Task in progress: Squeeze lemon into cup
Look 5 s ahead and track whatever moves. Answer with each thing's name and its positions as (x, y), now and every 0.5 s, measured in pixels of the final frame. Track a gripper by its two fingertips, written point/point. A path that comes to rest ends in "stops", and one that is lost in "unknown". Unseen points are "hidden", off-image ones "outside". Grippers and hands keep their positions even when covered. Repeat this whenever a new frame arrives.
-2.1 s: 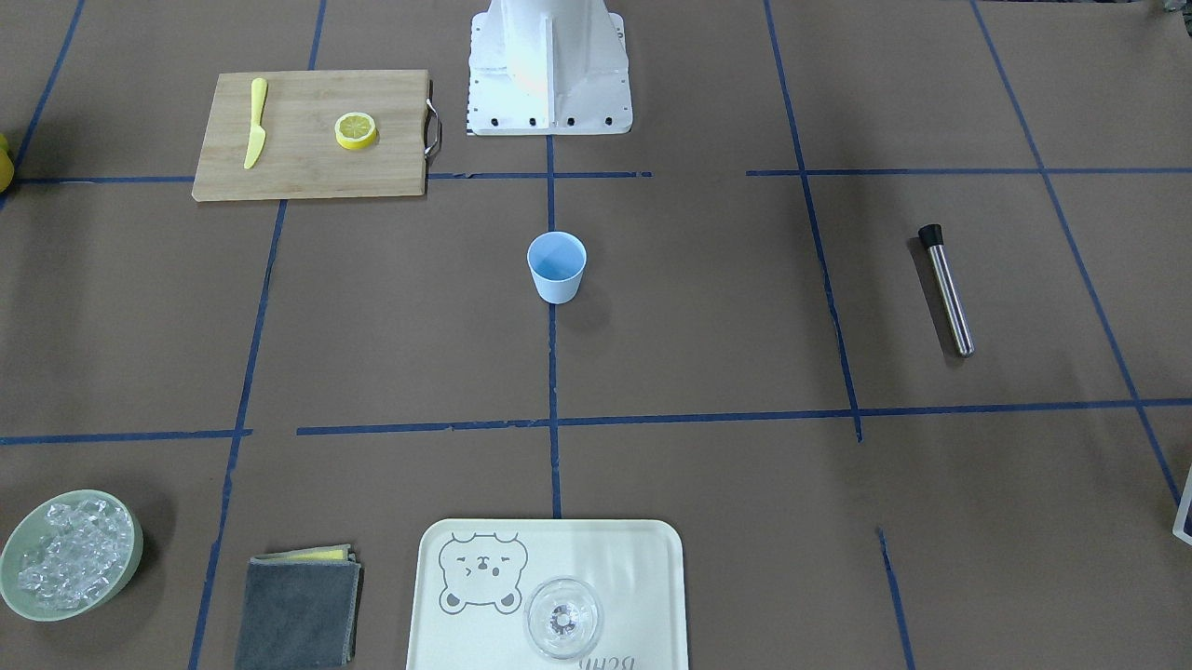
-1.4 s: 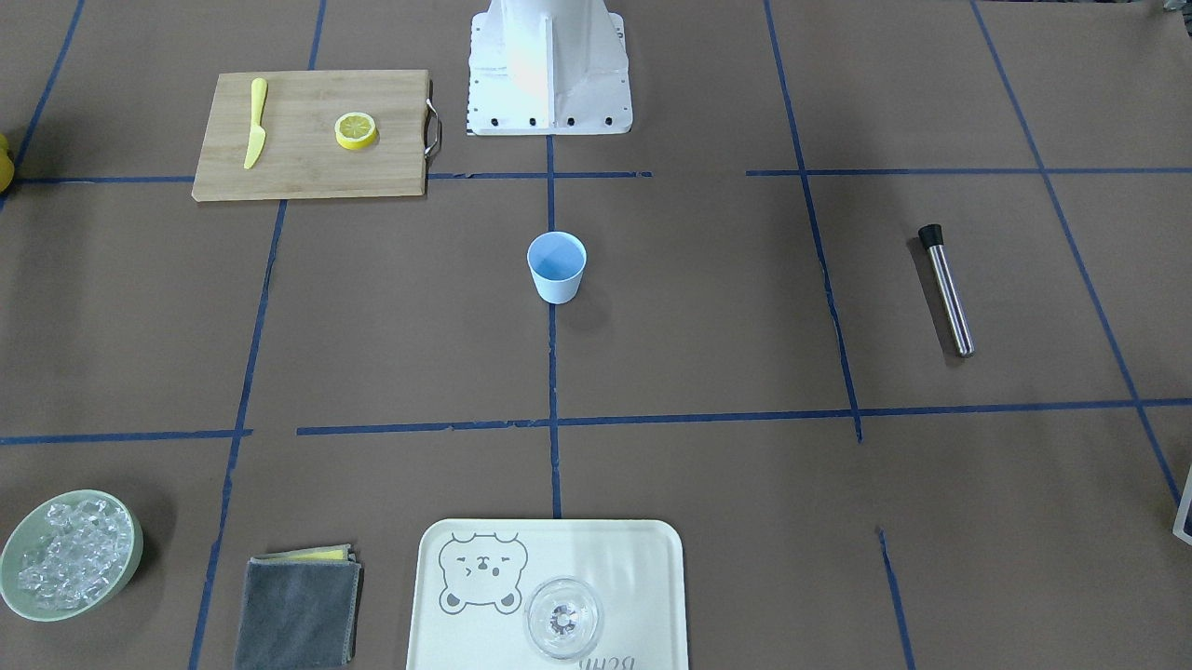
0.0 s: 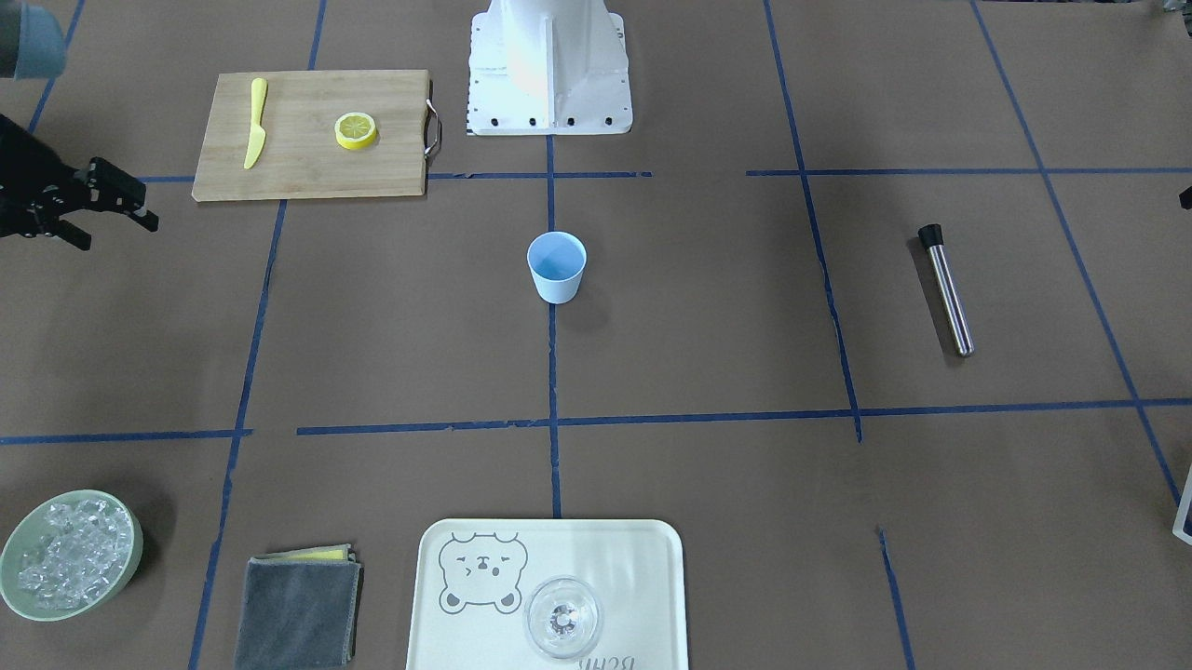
robot's right gripper: (156, 225)/(93, 243) (295, 168)/(237, 180) (374, 131)/(318, 137) (380, 123)/(324, 126) (379, 125)/(325, 127) (383, 127)/(331, 129) (379, 130)/(334, 131) (376, 132)/(336, 133) (372, 135)/(339, 136) (372, 131)/(338, 132) (387, 128)/(352, 130)

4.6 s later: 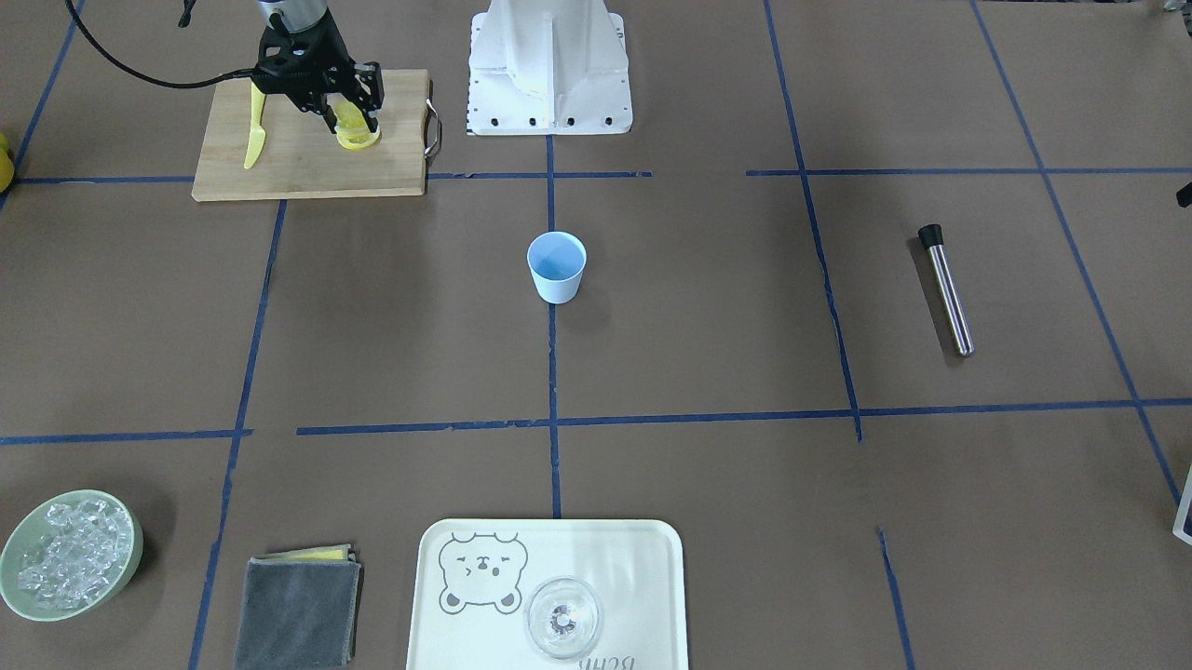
lemon slice: (350, 119) (383, 129) (429, 148) (508, 189) (531, 213) (545, 233) (553, 251) (555, 268) stops
robot's left gripper: outside/(1181, 202) outside/(1182, 201) outside/(1183, 202) outside/(1182, 202) outside/(1182, 201) outside/(1182, 201) outside/(1182, 201) outside/(1182, 201) outside/(1168, 218) (1119, 274)/(1059, 266) (1022, 313)/(965, 312)
robot's right gripper: (373, 130)/(338, 131) (392, 129)/(357, 132) (459, 158)/(423, 159) (535, 201)/(497, 200) (579, 243)/(540, 239) (574, 255)/(535, 250) (575, 253)/(533, 248) (580, 249)/(531, 244) (572, 244)/(514, 238) (431, 246)/(364, 248) (290, 256)/(219, 264)

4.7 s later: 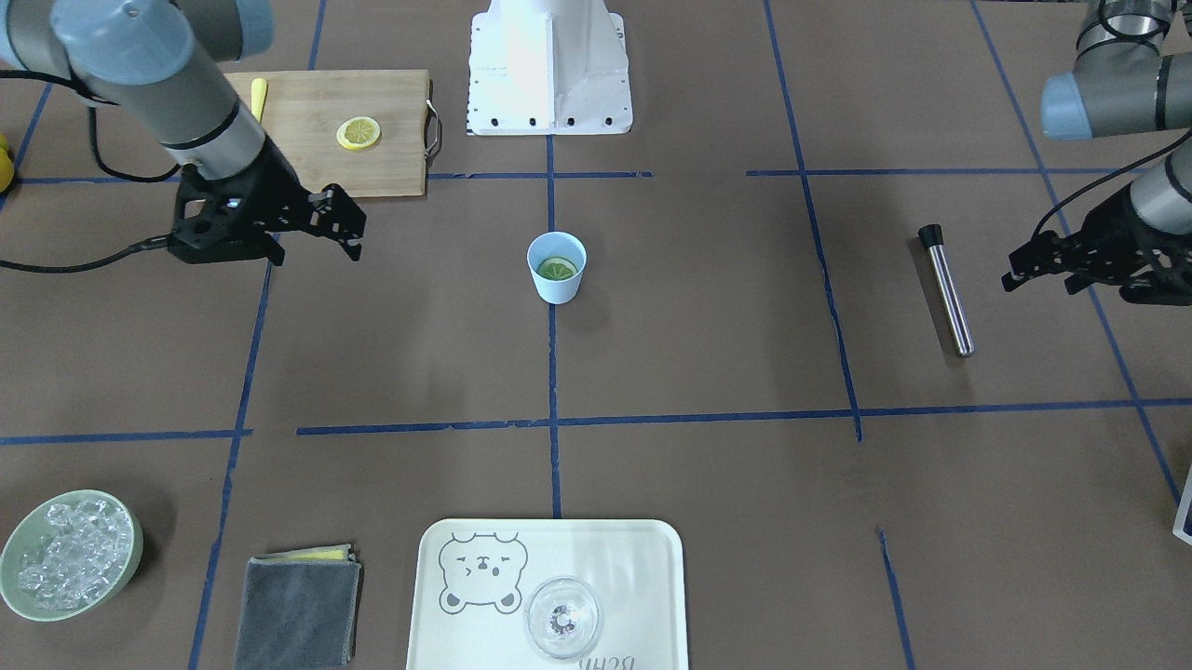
steel muddler with black tip: (946, 290) (946, 290) (946, 290) (946, 290) (945, 288) (934, 285) (861, 276) (789, 267) (696, 256) (600, 244) (575, 220)
robot's left gripper: (1069, 288)/(1010, 285) (1003, 322)/(947, 322) (985, 323)/(936, 323) (978, 323)/(936, 323) (973, 323)/(938, 323) (956, 320)/(938, 319) (908, 302)/(888, 296) (805, 288)/(783, 278) (675, 265)/(652, 252) (597, 246)/(575, 232) (584, 219)/(562, 204)
robot's right gripper: (359, 255)/(289, 260) (275, 253)/(204, 261) (271, 249)/(199, 258) (271, 249)/(200, 258) (271, 249)/(200, 257) (272, 248)/(200, 256) (272, 247)/(200, 255) (269, 250)/(196, 258) (260, 251)/(189, 258) stops

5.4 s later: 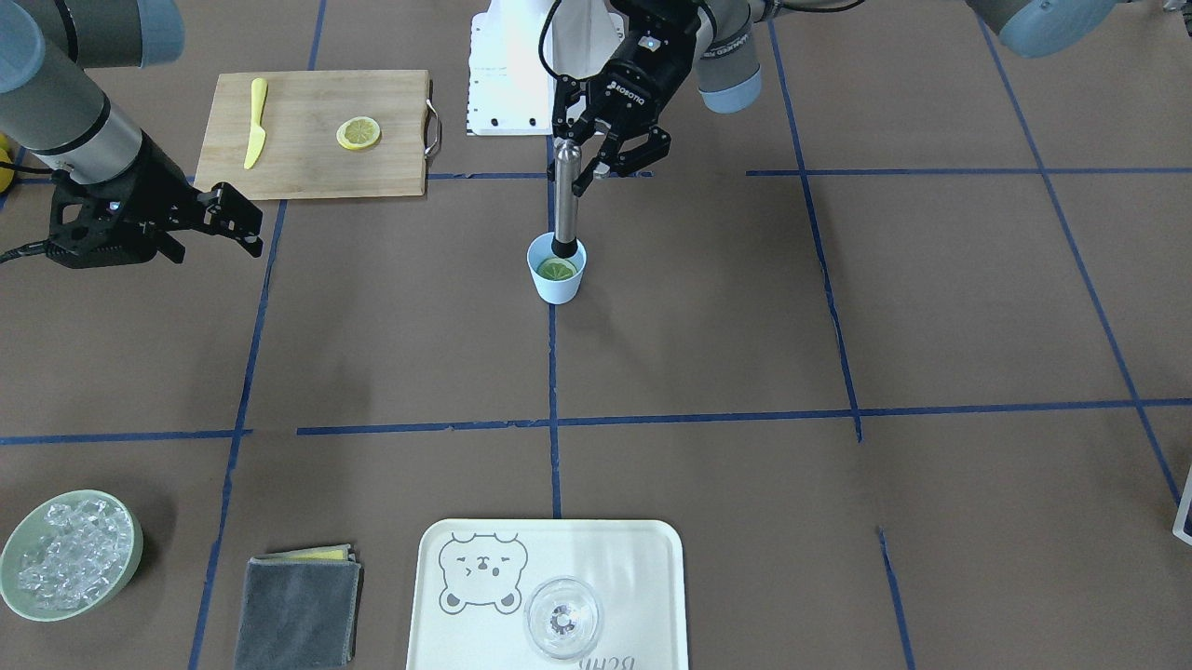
steel muddler with black tip: (564, 197) (559, 209) (554, 220) (552, 231) (553, 239) (553, 242) (549, 234) (545, 217) (551, 187) (618, 233) (723, 311)
robot's left gripper: (575, 191)/(553, 178) (561, 195)/(539, 183) (555, 214)/(536, 203) (551, 222)/(532, 212) (553, 230)/(535, 220) (554, 234)/(536, 224) (554, 234)/(536, 224) (539, 203)/(520, 192) (543, 159)/(521, 148) (625, 226)/(599, 218) (721, 310)/(697, 305)

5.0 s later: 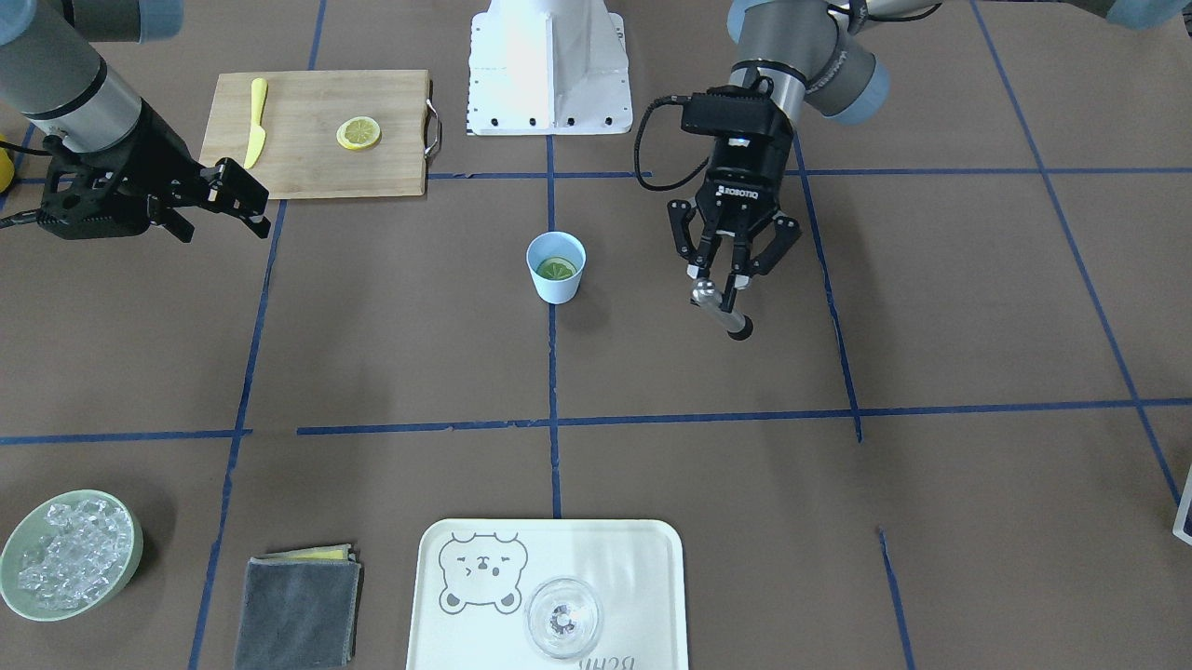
steel muddler with black tip: (723, 311) (837, 333) (929, 337) (967, 298) (985, 283) (986, 287) (975, 290) (964, 294) (955, 291) stops
robot's left gripper: (721, 310)/(697, 305) (842, 370)/(817, 364) (942, 365)/(917, 359) (987, 329)/(966, 326) (1004, 316)/(984, 316) (1004, 320)/(985, 320) (996, 325)/(977, 326) (982, 328)/(963, 329) (964, 324)/(945, 324) (961, 323)/(942, 323) (972, 322)/(933, 322)
robot's right gripper: (265, 233)/(194, 236) (265, 230)/(194, 234) (264, 231)/(194, 234) (264, 232)/(193, 235) (253, 238)/(182, 240) (238, 248)/(167, 247) stops

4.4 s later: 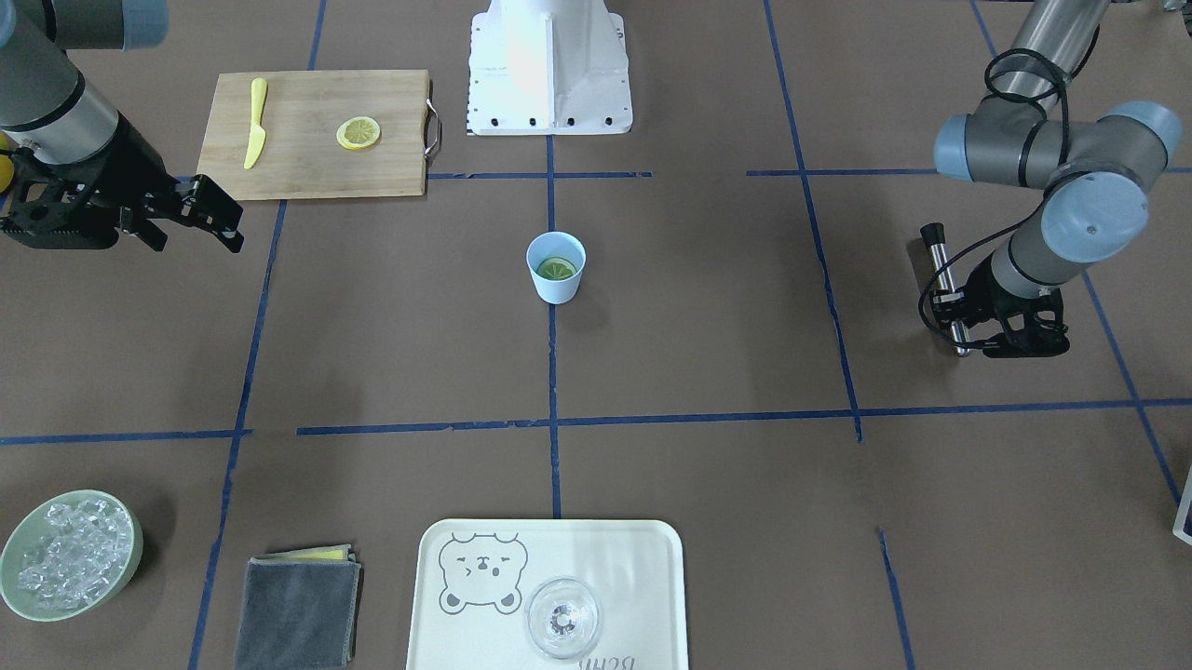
robot's left gripper: (961, 323)/(942, 323) (967, 323)/(937, 323) (983, 314)/(919, 312) (1082, 282)/(1011, 271) outside/(1158, 228) outside outside outside/(1177, 203) outside/(1182, 211) stops
robot's right gripper: (237, 247)/(166, 245) (238, 245)/(167, 244) (233, 246)/(162, 245) (146, 261)/(70, 259) outside outside outside outside outside outside outside

